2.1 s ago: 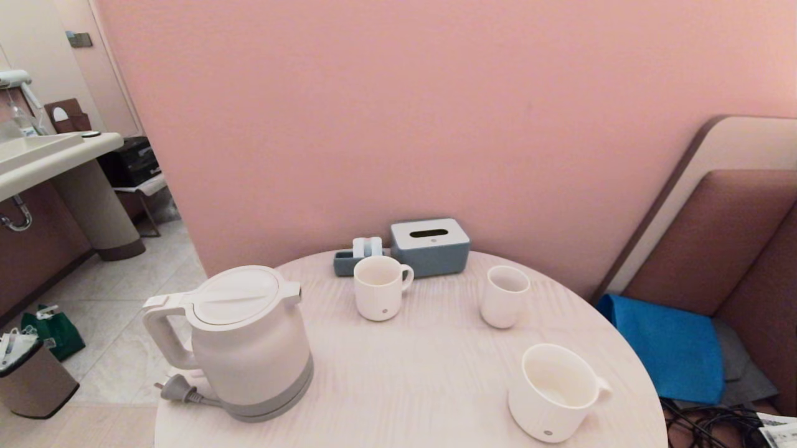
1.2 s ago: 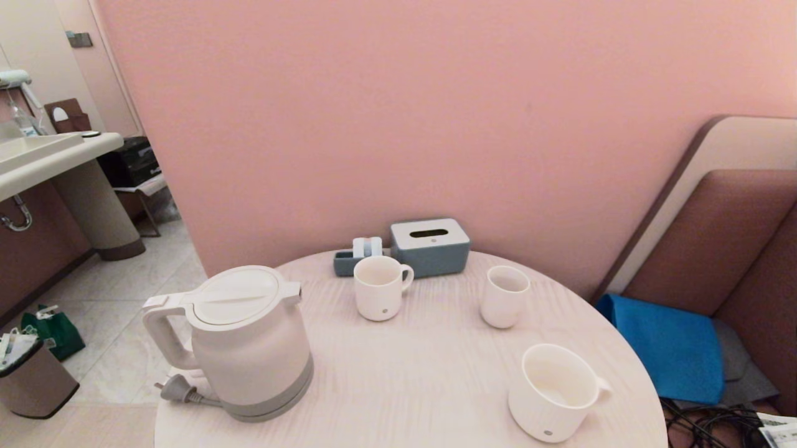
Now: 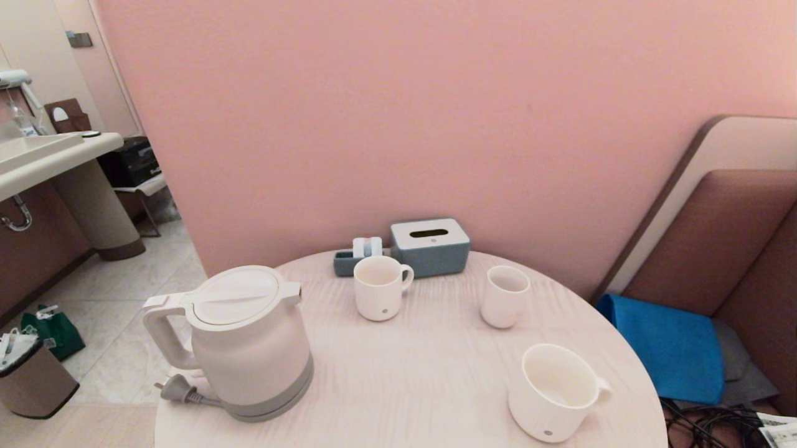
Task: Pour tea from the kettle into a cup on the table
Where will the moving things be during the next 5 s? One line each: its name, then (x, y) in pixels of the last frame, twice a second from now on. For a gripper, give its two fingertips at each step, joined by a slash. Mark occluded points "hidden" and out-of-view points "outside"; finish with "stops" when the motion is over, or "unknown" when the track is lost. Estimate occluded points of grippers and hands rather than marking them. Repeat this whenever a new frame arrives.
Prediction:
robot's left gripper: outside outside outside (120, 361)/(123, 361) (136, 369)/(139, 369) (124, 359)/(168, 355) (136, 347)/(195, 346) (126, 348)/(193, 347) (134, 329)/(200, 329) (143, 325)/(207, 325) (142, 312)/(206, 311)

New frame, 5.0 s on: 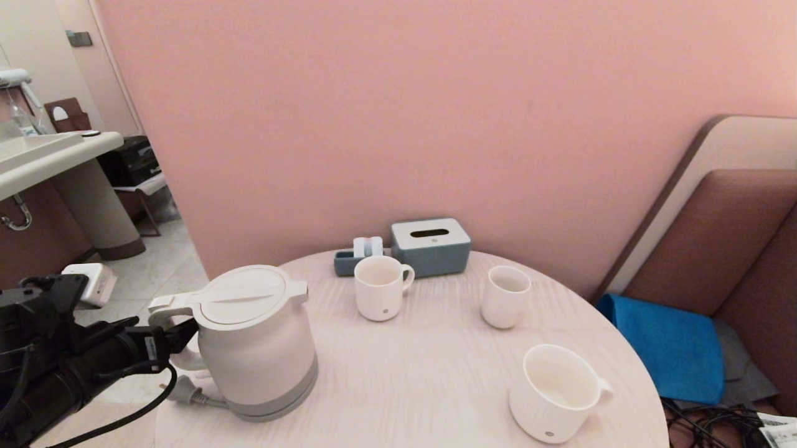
robot's left gripper: (142, 312)/(206, 311) (141, 304)/(205, 299) (158, 308)/(191, 306) (170, 308)/(179, 307) (178, 300)/(186, 300) (179, 303)/(187, 303) (178, 306)/(187, 305) (179, 308)/(187, 308) (177, 312)/(185, 311) stops

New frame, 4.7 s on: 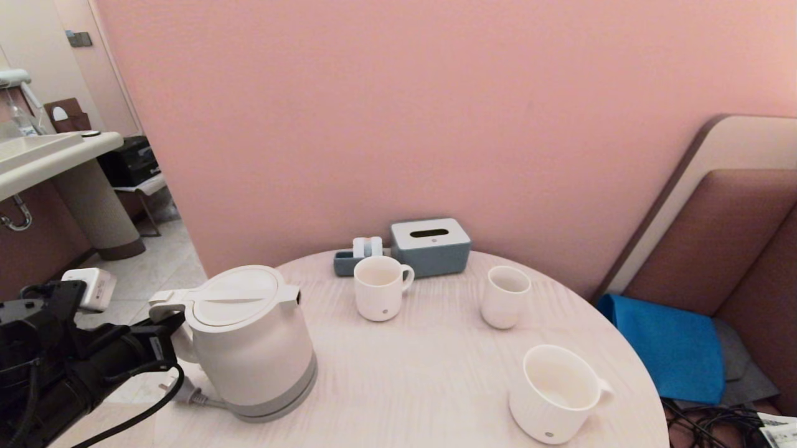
robot's left gripper: (176, 314)/(185, 313) (175, 315)/(186, 315) (159, 316)/(203, 314) (154, 308)/(208, 305) (158, 302)/(214, 299) (162, 305)/(218, 302) (161, 302)/(218, 299) (161, 302)/(219, 299) (161, 302)/(219, 299) (157, 299)/(216, 296) (167, 299)/(200, 297)

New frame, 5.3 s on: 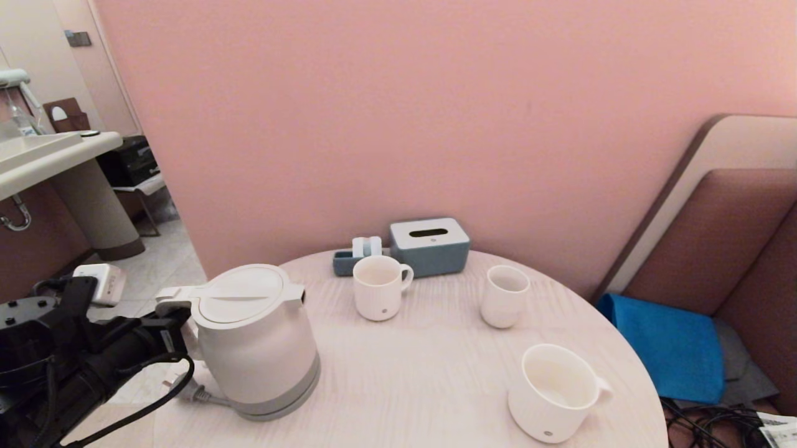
white electric kettle: (252, 339) (252, 339) (252, 339) (252, 339) (252, 339) (254, 337) (255, 334) (263, 330) (285, 325) (307, 319) (336, 314)
robot's left gripper: (179, 299)/(189, 299) (180, 300)/(189, 300) (180, 300)/(190, 300) (180, 302)/(190, 302) (180, 300)/(190, 300) (181, 291)/(190, 290) (182, 282)/(192, 281) (181, 275)/(191, 274) (193, 265)/(203, 264) (224, 247)/(234, 246) (265, 242)/(275, 242)

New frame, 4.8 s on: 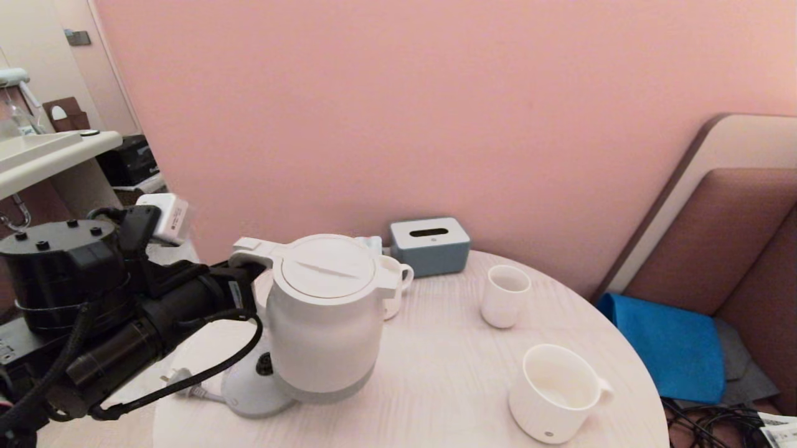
white electric kettle: (320, 316) (359, 310) (400, 307) (442, 318) (462, 333) (467, 325) (467, 322) (472, 319) (480, 318) stops
robot's left gripper: (250, 246)/(260, 246) (291, 232)/(302, 233) (329, 228)/(341, 230) (381, 235)/(392, 237) (398, 242)/(410, 246) (414, 233)/(425, 237) (419, 233)/(431, 239) (428, 231)/(439, 237) (436, 225)/(447, 231) (443, 224)/(454, 231) (446, 227)/(457, 235)

